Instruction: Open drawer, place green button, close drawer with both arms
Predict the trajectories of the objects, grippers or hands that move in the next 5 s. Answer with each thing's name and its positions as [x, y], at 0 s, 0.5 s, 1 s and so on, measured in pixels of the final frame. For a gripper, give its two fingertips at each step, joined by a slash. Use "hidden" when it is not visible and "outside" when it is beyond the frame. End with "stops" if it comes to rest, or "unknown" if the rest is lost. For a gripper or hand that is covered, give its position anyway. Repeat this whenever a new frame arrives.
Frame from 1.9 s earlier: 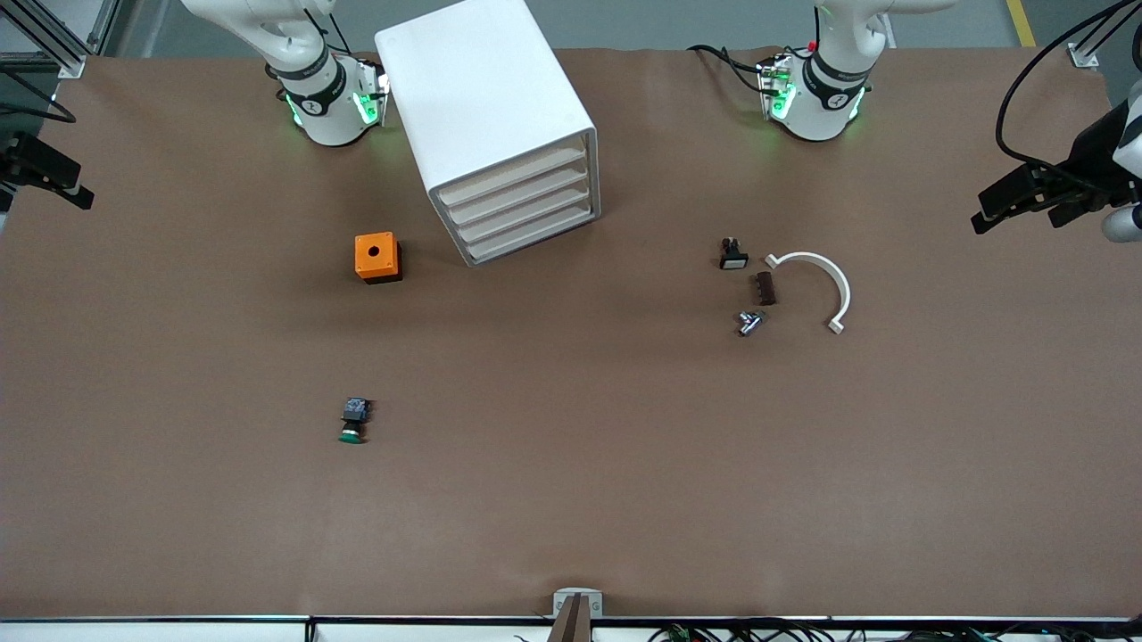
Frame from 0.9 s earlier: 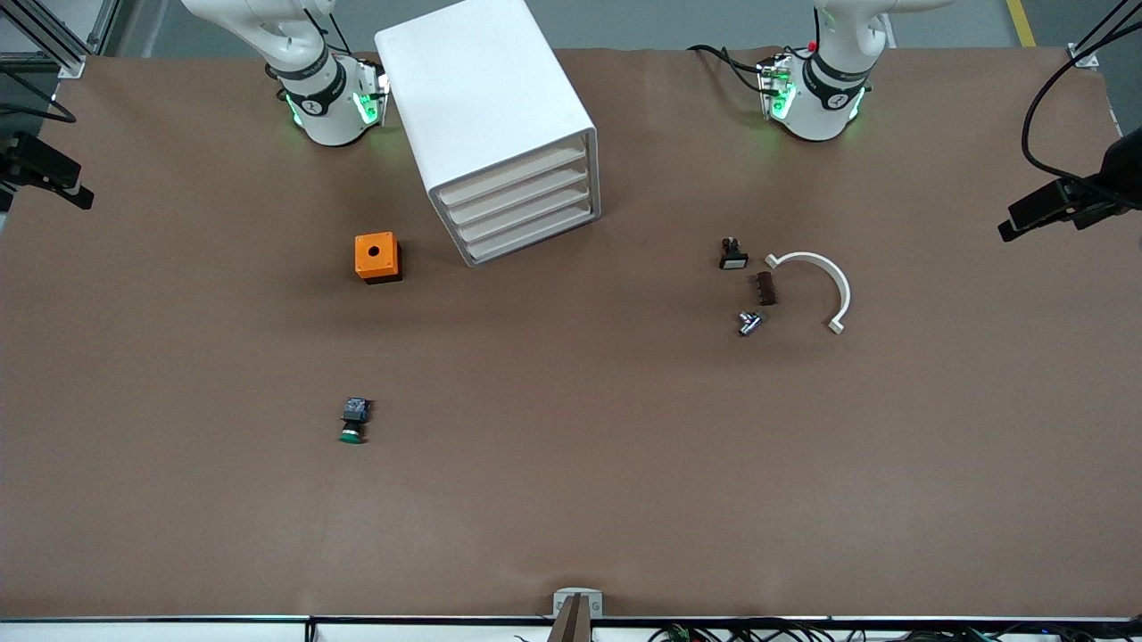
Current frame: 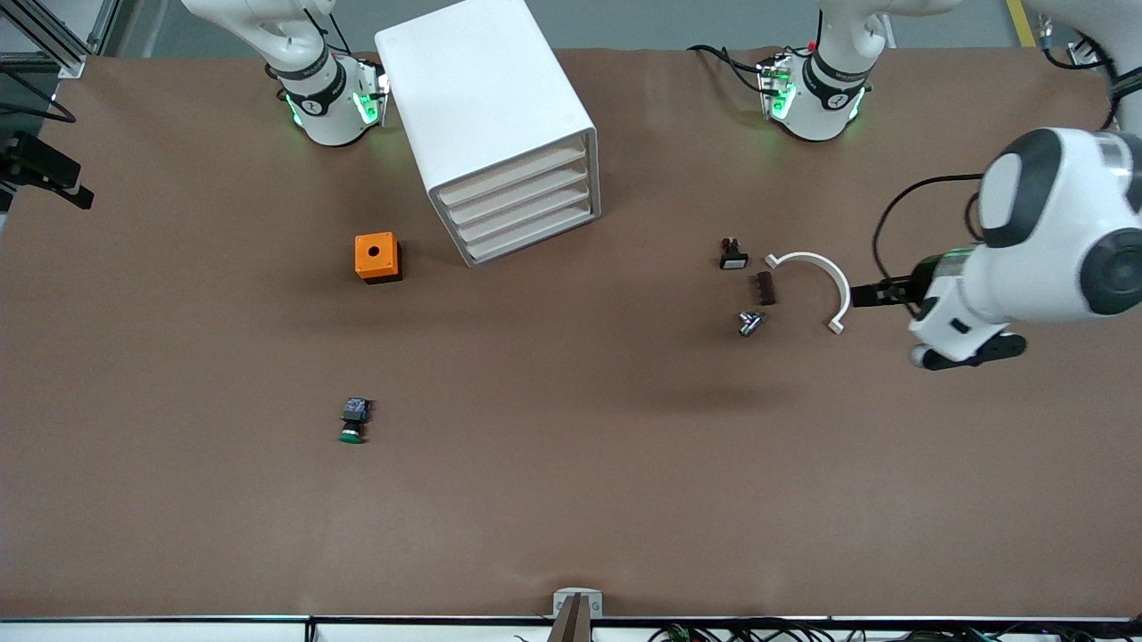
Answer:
white drawer: [503, 178] [503, 178] [503, 178] [503, 178] [503, 178] [503, 178] [503, 178] [506, 184] [520, 210] [534, 237] [535, 241]
robot's left gripper: [853, 295]/[910, 283] [713, 295]/[755, 258] [632, 299]/[650, 252] [598, 290]/[603, 249] [568, 256]/[569, 221] [558, 212]/[558, 188] [555, 192]/[555, 182] [557, 194]/[556, 191] [571, 227]/[571, 223] [590, 256]/[590, 249] [592, 280]/[597, 250]
robot's right gripper: [13, 205]/[89, 203] [12, 205]/[89, 203] [80, 278]/[146, 277] [122, 321]/[183, 322] [223, 345]/[277, 351] [280, 372]/[330, 379] [331, 388]/[377, 396] [344, 396]/[388, 404] [337, 408]/[381, 416] [331, 409]/[371, 417] [344, 413]/[364, 417]

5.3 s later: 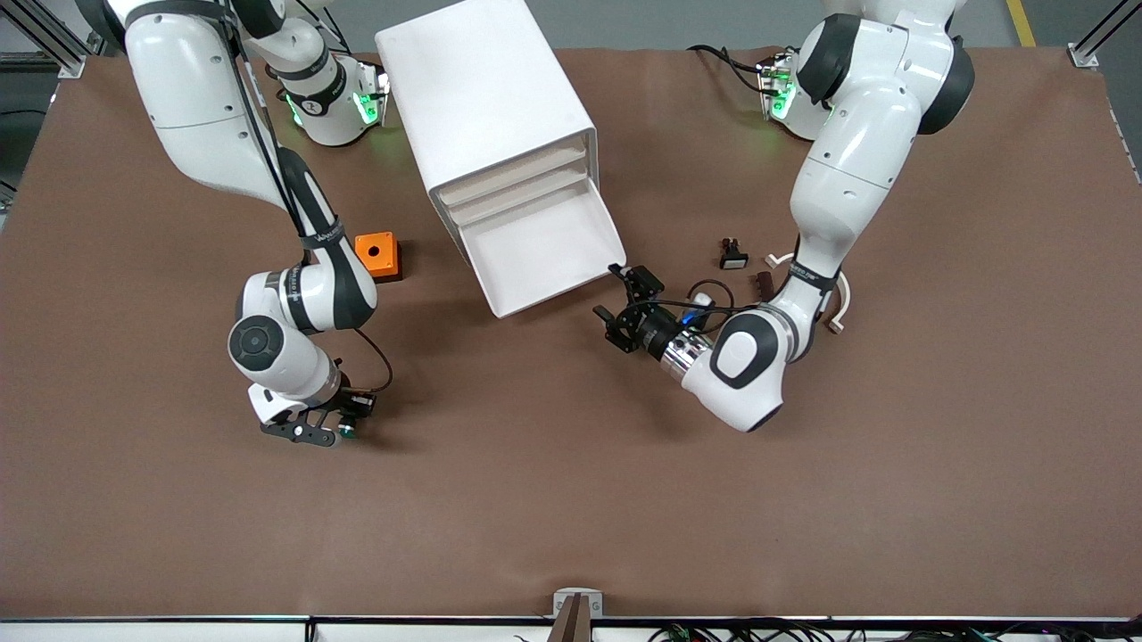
green push button: [350, 417] [345, 370] [436, 311] [498, 276] [534, 264] [550, 250] [563, 246] [573, 246] stops
robot's left gripper: [595, 304]/[609, 266] [612, 328]/[639, 287] [623, 375]/[655, 336] [614, 389]/[652, 357] [608, 386]/[650, 358] [601, 378]/[645, 352] [600, 377]/[644, 351] [599, 379]/[642, 353] [599, 379]/[643, 353] [595, 371]/[638, 347] [573, 344]/[616, 324]
robot's right gripper: [344, 408]/[363, 412] [345, 353]/[365, 363] [443, 290]/[461, 304] [505, 259]/[521, 274] [540, 250]/[553, 265] [556, 235]/[569, 250] [569, 232]/[580, 248] [577, 233]/[588, 249] [560, 230]/[584, 263] [498, 268]/[538, 301] [377, 292]/[431, 315]

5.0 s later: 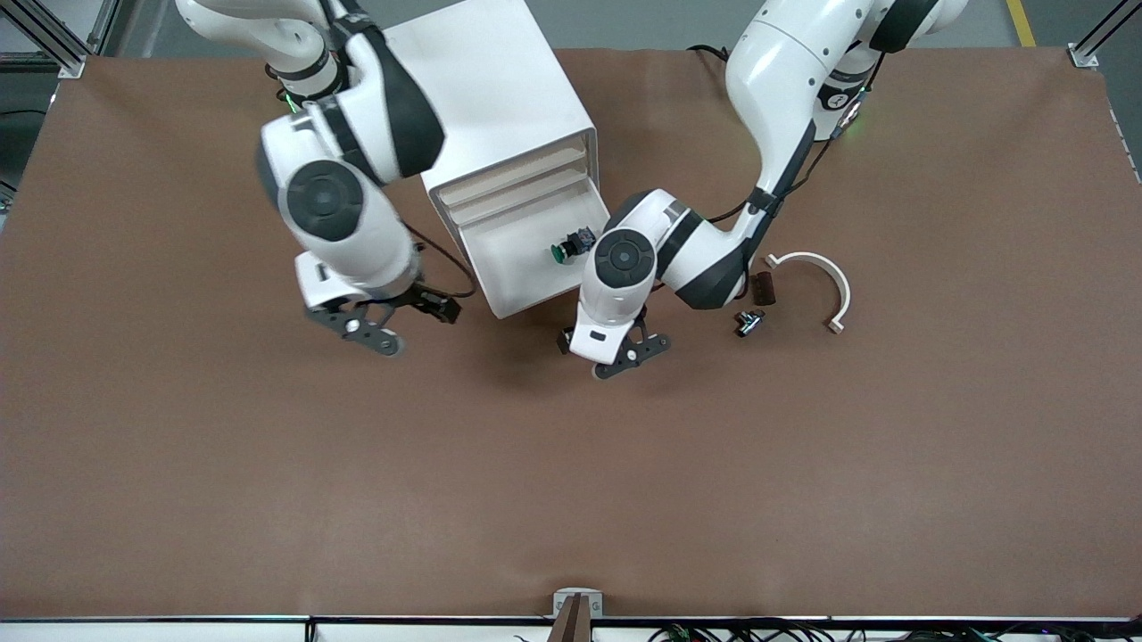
white drawer: [535, 241] [535, 240] [528, 225] [514, 199] [504, 179] stops
robot's left gripper: [575, 346]/[618, 326] [550, 317]/[594, 300] [535, 294]/[578, 278] [516, 270]/[557, 251] [501, 245]/[540, 224] [499, 244]/[537, 222] [509, 275]/[550, 252] [608, 299]/[659, 277] [771, 312]/[829, 292] [844, 304]/[905, 289] [899, 285]/[962, 273]
robot's right gripper: [387, 290]/[440, 314] [247, 303]/[308, 313] [160, 311]/[222, 310] [122, 302]/[186, 300] [87, 289]/[154, 286] [48, 274]/[121, 270] [35, 232]/[109, 231] [21, 197]/[97, 194] [38, 201]/[111, 197] stops

